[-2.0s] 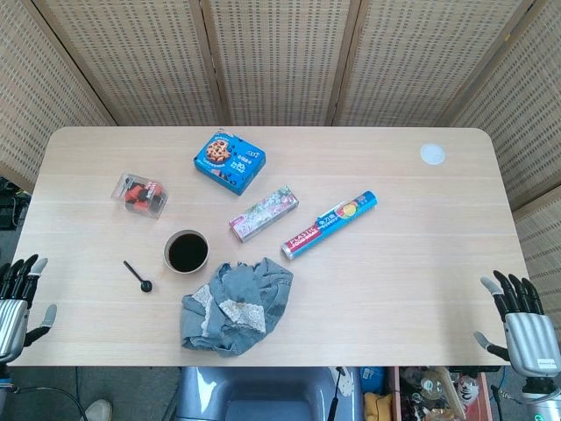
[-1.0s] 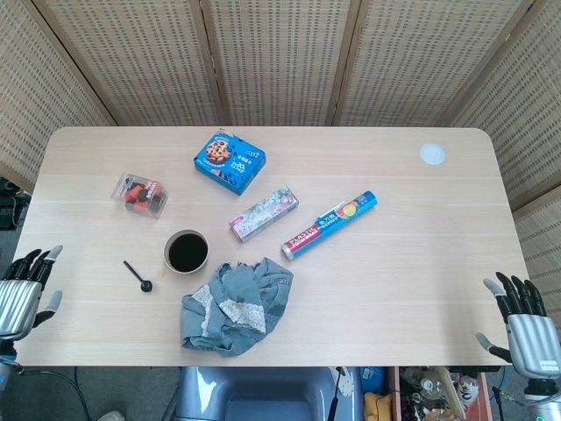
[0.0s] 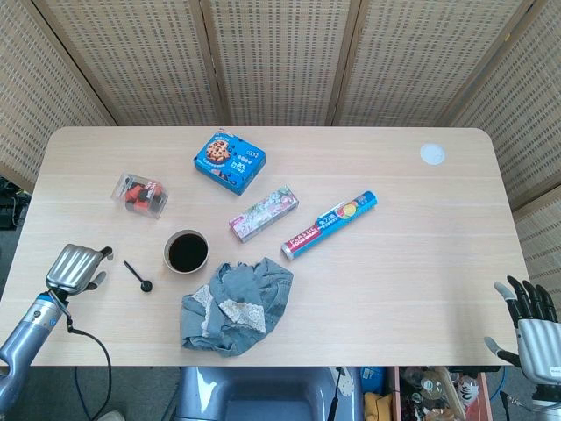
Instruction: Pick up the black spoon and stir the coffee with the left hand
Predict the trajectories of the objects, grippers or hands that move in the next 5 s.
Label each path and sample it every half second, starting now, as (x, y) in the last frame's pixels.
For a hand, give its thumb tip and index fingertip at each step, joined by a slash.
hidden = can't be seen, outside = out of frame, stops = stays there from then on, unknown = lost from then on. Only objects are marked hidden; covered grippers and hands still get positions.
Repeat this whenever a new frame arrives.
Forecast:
black spoon: (139, 277) (139, 277) (139, 277) (139, 277) (139, 277) (139, 277) (139, 277) (141, 275) (140, 275) (142, 272) (140, 264)
left hand: (104, 273)/(110, 257) (112, 271)/(117, 257) (123, 268)/(128, 256) (124, 268)/(129, 257) (126, 266)/(130, 257) (127, 266)/(131, 258) (128, 267)/(131, 259) (128, 268)/(132, 261) (128, 269)/(131, 262) (128, 269)/(131, 262) (124, 263)/(126, 257)
right hand: (486, 339)/(495, 283) (490, 339)/(501, 285) (494, 340)/(505, 286) (494, 340)/(506, 286) (496, 341)/(508, 287) stops

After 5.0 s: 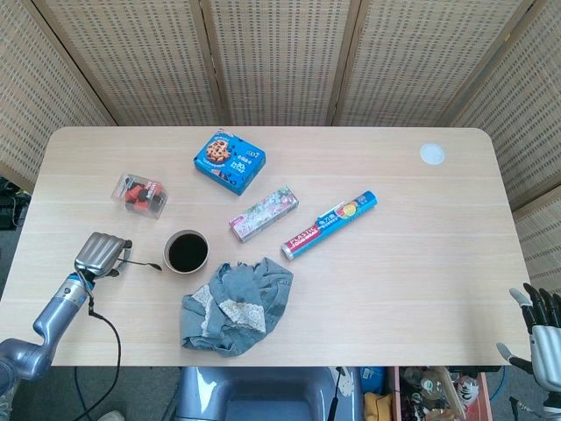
black spoon: (140, 264) (137, 255) (134, 249) (145, 243) (177, 251) (191, 254) (192, 249) (187, 248) (186, 252) (193, 250) (188, 245)
left hand: (124, 263)/(126, 257) (118, 254)/(121, 247) (115, 245)/(119, 239) (132, 239)/(136, 233) (173, 239)/(178, 234) (190, 241)/(195, 236) (192, 234)/(198, 229) (185, 233)/(190, 228) (183, 239)/(188, 234) (193, 236)/(198, 231) (186, 231)/(191, 226)

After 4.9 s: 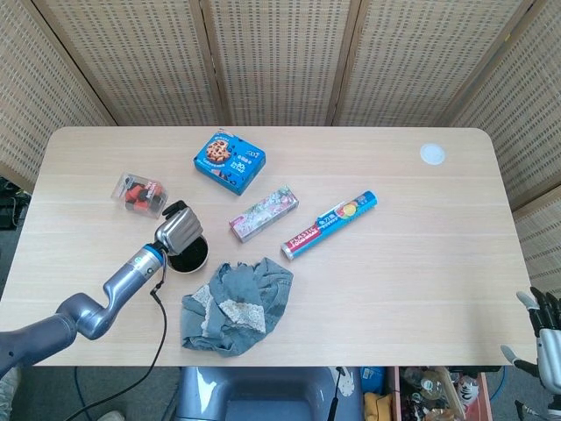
left hand: (184, 230)/(189, 225) (191, 236)/(197, 230) (190, 235)/(196, 230) (183, 234)/(188, 229) (187, 238)/(192, 232) (191, 233)/(196, 228) (179, 233)/(184, 227) (171, 236)/(176, 231) (170, 235)/(175, 231) (173, 239)/(200, 217) (157, 239)/(181, 207)

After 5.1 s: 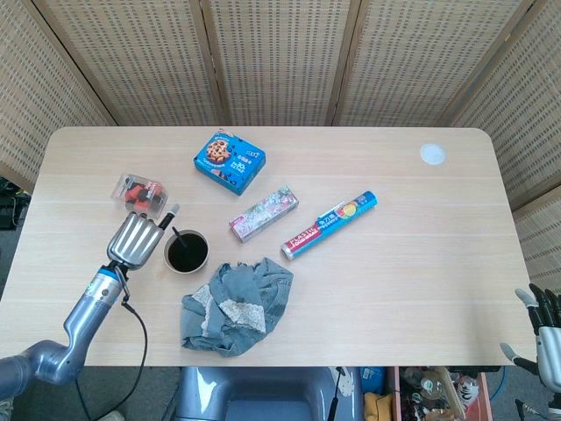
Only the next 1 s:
left hand: (154, 239)/(177, 205) (117, 266)/(123, 216) (76, 309)/(64, 256)
right hand: (501, 344)/(516, 290) (490, 339)/(501, 285) (479, 337)/(486, 282)

